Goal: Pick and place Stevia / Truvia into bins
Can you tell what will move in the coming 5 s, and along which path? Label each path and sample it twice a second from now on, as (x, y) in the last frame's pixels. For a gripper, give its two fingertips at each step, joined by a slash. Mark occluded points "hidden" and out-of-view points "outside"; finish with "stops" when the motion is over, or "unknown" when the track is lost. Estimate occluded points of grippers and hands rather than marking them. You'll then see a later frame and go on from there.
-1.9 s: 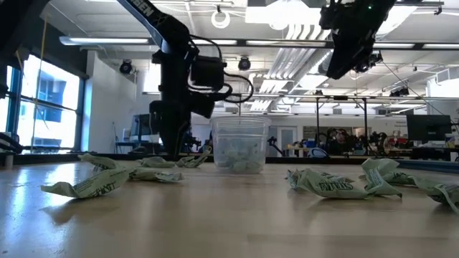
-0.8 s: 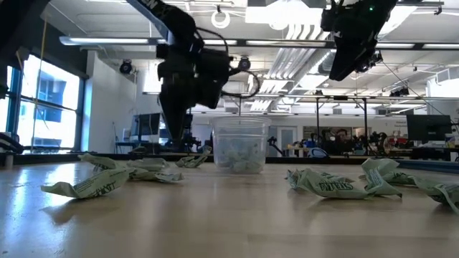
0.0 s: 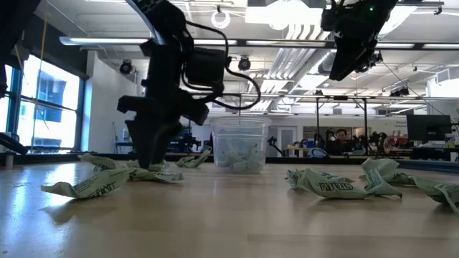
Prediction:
green stevia packet: (147, 166) (152, 165) (222, 116) (238, 140) (238, 148) stops
green stevia packet: hidden hidden (148, 162) (148, 162) (148, 162) (148, 162) (158, 151) (208, 109) (240, 121) (244, 145) (245, 150)
robot's left gripper: (154, 170)/(143, 170) (155, 172)/(155, 172) (247, 91)/(247, 91) (219, 104)/(220, 101) (161, 129)/(161, 129) (148, 158)/(148, 159) (151, 168)/(152, 169) (224, 82)/(224, 81) (244, 125)/(245, 124) (230, 86)/(233, 80) (192, 78)/(194, 76)
robot's right gripper: (332, 79)/(337, 81) (333, 79)/(338, 81) (334, 80)/(339, 81) (340, 82)/(344, 83) (335, 80)/(339, 81) (334, 81)/(340, 82) (334, 81)/(340, 82) (334, 81)/(341, 82) (336, 81)/(341, 82) (359, 85)/(355, 90) (394, 148)/(368, 152)

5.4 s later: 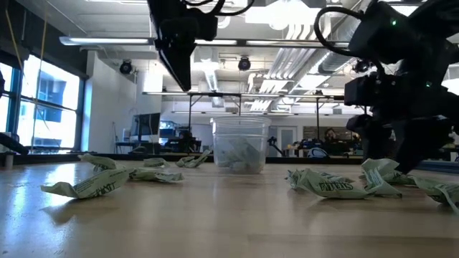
green stevia packet: (382, 173) (341, 134) (308, 113) (282, 103) (256, 94) (238, 120) (234, 143) stops
green stevia packet: (105, 163) (105, 163) (105, 163) (105, 163) (105, 163) (105, 163) (105, 163) (109, 163) (107, 162) (168, 106) (213, 119)
robot's left gripper: (187, 90)/(189, 89) (171, 93)/(173, 92) (142, 106)/(148, 102) (125, 117)/(131, 113) (110, 125)/(111, 120) (117, 128)/(121, 123) (119, 128)/(121, 121) (98, 166)/(96, 163) (101, 165)/(101, 164) (155, 103)/(155, 103) (238, 109)/(238, 109)
robot's right gripper: (394, 190)/(372, 184) (365, 175)/(364, 175) (270, 91)/(270, 91) (242, 113)/(243, 115) (248, 93)/(249, 103) (240, 96)/(245, 103) (267, 102)/(266, 104) (295, 118)/(294, 116) (299, 122)/(299, 119) (300, 116)/(299, 114) (327, 78)/(330, 76)

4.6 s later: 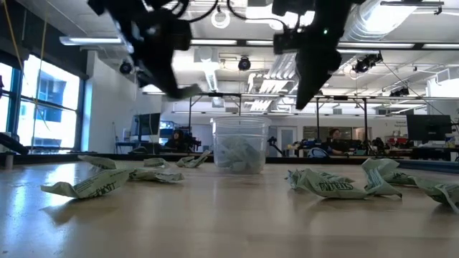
green stevia packet: (184, 92) (220, 126) (235, 142) stops
robot's left gripper: (179, 98)/(179, 98) (242, 119)/(242, 118) (227, 87)/(234, 79) (181, 74)/(186, 71) (132, 108)/(140, 104) (134, 113)/(142, 108) (143, 110)/(150, 104) (145, 109)/(150, 105) (163, 106)/(166, 104) (162, 110)/(164, 109) (163, 110)/(164, 109)
robot's right gripper: (300, 108)/(300, 106) (332, 74)/(335, 72) (334, 66)/(336, 64) (357, 109)/(352, 111) (359, 118)/(352, 125) (353, 115)/(349, 124) (363, 116)/(340, 127) (390, 137)/(376, 146) (455, 136)/(441, 150) (433, 165)/(427, 168) (403, 190)/(405, 186)

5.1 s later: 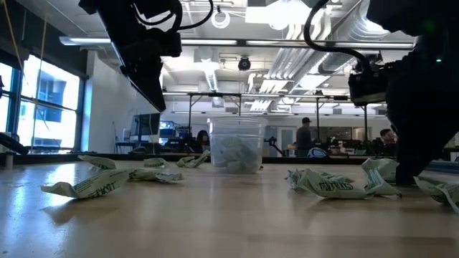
green stevia packet: (98, 163) (98, 163) (98, 163) (98, 163) (98, 163) (110, 162) (127, 152) (152, 113) (233, 111) (236, 127) (240, 143)
green stevia packet: (400, 175) (348, 145) (271, 89) (247, 125) (237, 143) (237, 144) stops
green stevia packet: (107, 168) (107, 168) (107, 168) (107, 168) (107, 168) (118, 167) (138, 166) (159, 166) (164, 168) stops
robot's left gripper: (163, 110)/(164, 109) (144, 117)/(145, 116) (135, 106)/(139, 103) (109, 120)/(113, 117) (98, 139)/(82, 136) (108, 162)/(90, 164) (109, 177)/(103, 177) (165, 93)/(165, 93) (228, 123)/(227, 122) (224, 63)/(228, 55) (174, 45)/(175, 38)
robot's right gripper: (403, 195)/(405, 190) (334, 149)/(334, 149) (257, 91)/(257, 91) (235, 105)/(238, 112) (285, 96)/(284, 100) (315, 108)/(316, 113) (318, 108)/(320, 110) (314, 88)/(318, 89) (342, 81)/(336, 87) (403, 89)/(360, 97) (416, 146)/(354, 148)

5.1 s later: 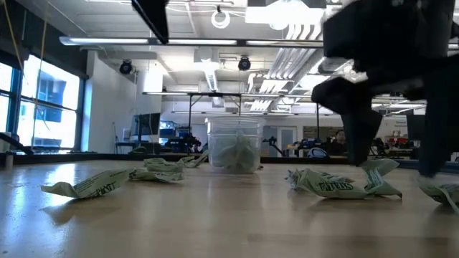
green stevia packet: (380, 178) (353, 148) (296, 85) (245, 107) (231, 125) (228, 133) stops
green stevia packet: (156, 163) (156, 163) (156, 163) (156, 163) (156, 163) (156, 163) (156, 163) (164, 154) (194, 140) (235, 125) (240, 133)
robot's left gripper: (166, 42)/(166, 36) (143, 35)/(141, 30) (130, 35)/(129, 30) (72, 62)/(72, 61) (99, 82)/(103, 86) (146, 116)/(154, 116) (158, 148)/(162, 148) (158, 167)/(159, 168) (224, 83)/(224, 82) (236, 121)/(238, 120) (215, 69)/(219, 62)
robot's right gripper: (421, 174)/(358, 168) (403, 189)/(380, 186) (306, 93)/(305, 93) (249, 105)/(248, 107) (274, 88)/(272, 93) (320, 39)/(315, 43) (313, 39)/(316, 43) (310, 41)/(318, 46) (318, 46)/(325, 50) (327, 44)/(328, 50) (331, 81)/(325, 89)

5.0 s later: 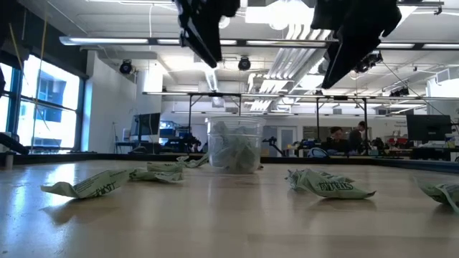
green stevia packet: (442, 193) (442, 193) (442, 193) (442, 193) (442, 193) (438, 192) (401, 147) (280, 85) (237, 117) (236, 130) (236, 130)
robot's left gripper: (215, 69)/(219, 62) (186, 55)/(190, 51) (184, 44)/(189, 38) (163, 27)/(166, 20) (95, 48)/(92, 44) (91, 48)/(88, 43) (93, 48)/(91, 41) (123, 41)/(128, 33) (105, 25)/(114, 13) (143, 70)/(151, 66) (165, 111)/(175, 108)
robot's right gripper: (331, 81)/(325, 89) (364, 99)/(345, 110) (396, 85)/(371, 104) outside/(399, 98) outside/(430, 168) outside/(445, 212) (414, 178)/(412, 178) (258, 81)/(258, 81) (239, 101)/(241, 105) (323, 80)/(312, 81) (353, 84)/(346, 86)

